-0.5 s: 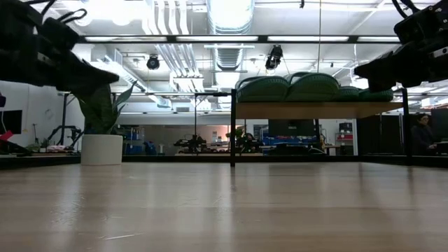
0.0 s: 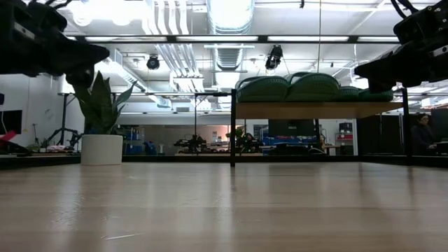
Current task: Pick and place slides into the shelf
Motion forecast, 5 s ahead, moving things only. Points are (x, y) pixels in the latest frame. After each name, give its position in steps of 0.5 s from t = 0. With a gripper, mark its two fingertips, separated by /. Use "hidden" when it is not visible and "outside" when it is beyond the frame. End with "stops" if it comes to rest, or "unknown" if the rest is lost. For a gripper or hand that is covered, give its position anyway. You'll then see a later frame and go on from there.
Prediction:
robot's left gripper: (108, 64)/(107, 63) (108, 70)/(107, 69) (104, 68)/(103, 67) (103, 66)/(102, 66) (105, 75)/(104, 75) (105, 80)/(104, 80) stops
robot's right gripper: (355, 71)/(355, 71) (355, 67)/(355, 67) (355, 67)/(355, 67) (362, 52)/(362, 52) stops

